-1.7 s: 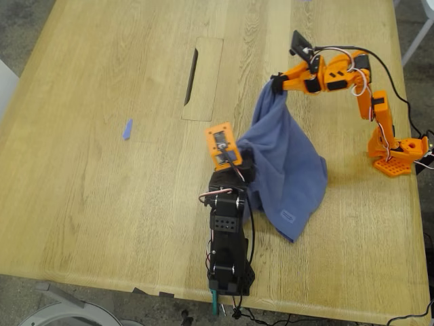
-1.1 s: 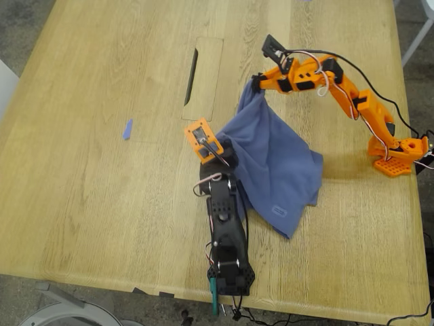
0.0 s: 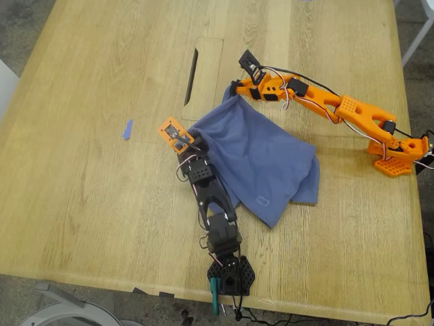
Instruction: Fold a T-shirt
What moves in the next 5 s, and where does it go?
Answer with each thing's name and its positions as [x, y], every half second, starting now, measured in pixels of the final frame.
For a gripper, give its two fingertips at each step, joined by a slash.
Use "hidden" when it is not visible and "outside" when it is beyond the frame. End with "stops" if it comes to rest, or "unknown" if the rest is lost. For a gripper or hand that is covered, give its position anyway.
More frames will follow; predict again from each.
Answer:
blue T-shirt: [255, 162] [249, 155] [245, 150] [243, 148] [242, 146] stops
left gripper: [189, 133]/[195, 130] [185, 127]/[190, 125] [182, 123]/[188, 120] [181, 119]/[187, 117] [180, 116]/[185, 113] [180, 120]/[188, 116] [180, 126]/[191, 121] [166, 146]/[191, 126] [159, 158]/[191, 125] [160, 154]/[192, 124] [161, 147]/[194, 124]
right gripper: [233, 84]/[231, 90] [233, 79]/[231, 85] [234, 75]/[231, 81] [236, 74]/[233, 80] [238, 73]/[235, 80] [241, 75]/[237, 82] [245, 76]/[239, 85] [255, 65]/[244, 76] [259, 62]/[245, 74] [255, 68]/[242, 80] [250, 75]/[238, 87]

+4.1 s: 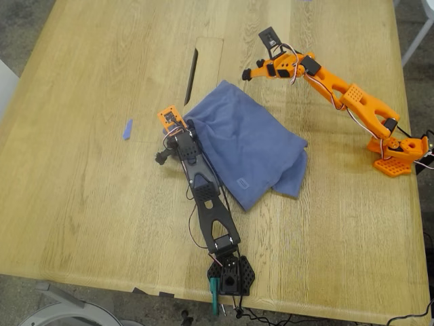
blue T-shirt: [239, 146] [239, 146] [239, 145] [239, 145] [239, 146] [240, 145] [240, 144] [241, 142] [244, 143] [247, 145] [252, 147]
left gripper: [159, 160]/[191, 124] [160, 153]/[192, 124] [161, 146]/[194, 124] [163, 143]/[197, 126] [176, 136]/[195, 127] [185, 129]/[192, 126] [184, 126]/[190, 122] [186, 123]/[192, 120] [191, 122]/[197, 120] [198, 122]/[205, 120] [208, 122]/[214, 121]
right gripper: [259, 63]/[245, 75] [254, 70]/[241, 82] [249, 76]/[237, 88] [247, 81]/[235, 93] [243, 86]/[236, 94] [240, 86]/[236, 91] [241, 79]/[238, 84] [245, 76]/[242, 81] [253, 79]/[251, 83] [263, 82]/[262, 87] [274, 86]/[273, 91]

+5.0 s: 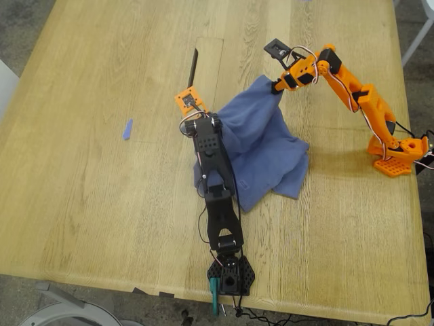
blue T-shirt: [252, 147] [256, 154] [261, 162] [266, 169] [268, 177] [273, 184] [277, 187] [278, 189] [279, 191] [281, 195] [281, 196]
left gripper: [208, 122]/[214, 121] [227, 144]/[233, 144] [246, 166]/[252, 166] [262, 189]/[267, 190] [274, 214]/[279, 216] [277, 226]/[283, 231] [270, 229]/[282, 239] [247, 212]/[284, 235] [252, 208]/[294, 239] [263, 211]/[305, 247] [266, 191]/[297, 218]
right gripper: [274, 86]/[273, 91] [287, 101]/[288, 106] [301, 116]/[303, 122] [314, 133]/[316, 139] [324, 148]/[326, 155] [333, 159]/[336, 168] [343, 162]/[349, 179] [342, 154]/[350, 174] [344, 147]/[351, 170] [343, 144]/[349, 166] [321, 150]/[326, 166]

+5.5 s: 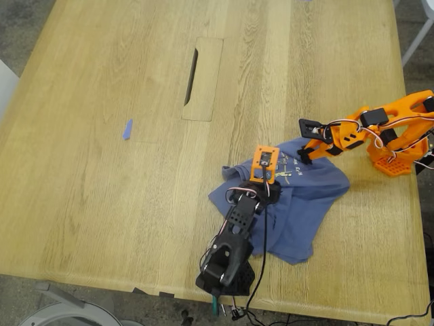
left gripper: [269, 186]/[275, 189] [270, 179]/[277, 181] [264, 181]/[271, 183] [251, 178]/[257, 178] [238, 175]/[244, 174] [241, 175]/[247, 175] [256, 177]/[263, 178] [262, 179]/[268, 180] [251, 180]/[257, 180] [240, 183]/[246, 182] [228, 189]/[234, 187]
right gripper: [301, 153]/[305, 160] [289, 164]/[295, 172] [292, 169]/[298, 177] [304, 164]/[309, 172] [316, 159]/[321, 167] [321, 152]/[325, 160] [301, 156]/[306, 164] [295, 161]/[300, 169] [309, 165]/[314, 174] [323, 166]/[328, 174] [334, 150]/[339, 158]

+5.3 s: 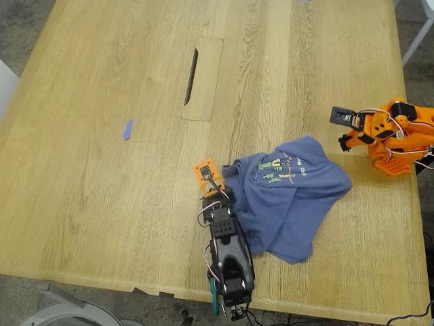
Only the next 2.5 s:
left gripper: [221, 192]/[227, 190] [207, 207]/[212, 204] [185, 231]/[186, 226] [177, 261]/[177, 255] [177, 261]/[177, 256] [181, 260]/[181, 254]
right gripper: [341, 141]/[345, 149] [355, 109]/[355, 115] [384, 99]/[382, 103] [398, 100]/[395, 101] [404, 97]/[400, 98] [400, 101]/[396, 102]

